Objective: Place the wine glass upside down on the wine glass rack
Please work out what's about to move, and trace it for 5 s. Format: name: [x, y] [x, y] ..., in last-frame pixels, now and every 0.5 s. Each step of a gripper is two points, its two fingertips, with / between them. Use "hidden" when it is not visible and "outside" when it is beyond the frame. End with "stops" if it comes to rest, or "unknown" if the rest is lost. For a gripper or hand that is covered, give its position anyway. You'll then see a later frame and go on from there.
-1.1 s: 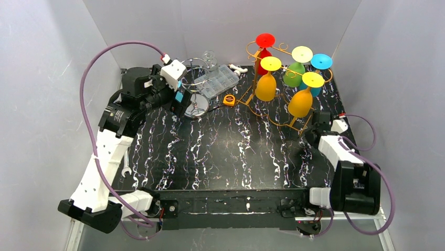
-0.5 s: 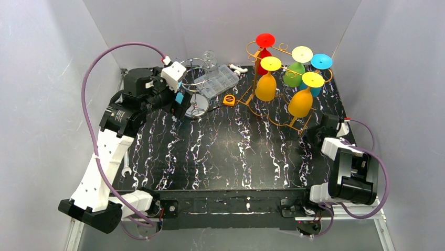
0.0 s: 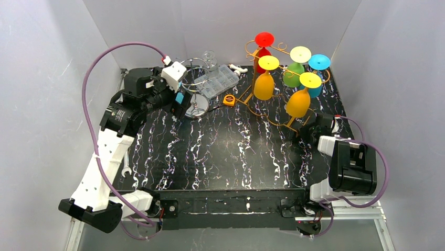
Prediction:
gold rack with colored glasses: [284, 86] [274, 87] [263, 93] [254, 95] stops
robot's left gripper: [172, 89]/[190, 104] [172, 89]/[190, 104] [171, 88]/[189, 104] [168, 88]/[187, 103] [162, 88]/[183, 100] [157, 87]/[178, 97] [154, 87]/[176, 96] [130, 94]/[150, 95] [143, 114]/[159, 113] [160, 124]/[175, 124] [159, 128]/[175, 129]
robot's right gripper: [297, 130]/[297, 130] [274, 136]/[274, 136] [253, 142]/[253, 142] [239, 145]/[243, 148] [249, 153]/[251, 154] [268, 167]/[268, 167] [275, 153]/[282, 157] [306, 124]/[319, 136] [306, 117]/[323, 126] [304, 117]/[322, 124] [301, 123]/[319, 130]

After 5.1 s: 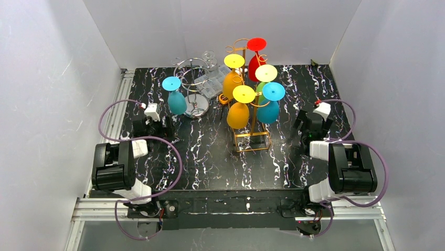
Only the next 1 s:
robot's right gripper: [302, 120]/[320, 127] [292, 126]/[311, 130] [293, 125]/[312, 129]

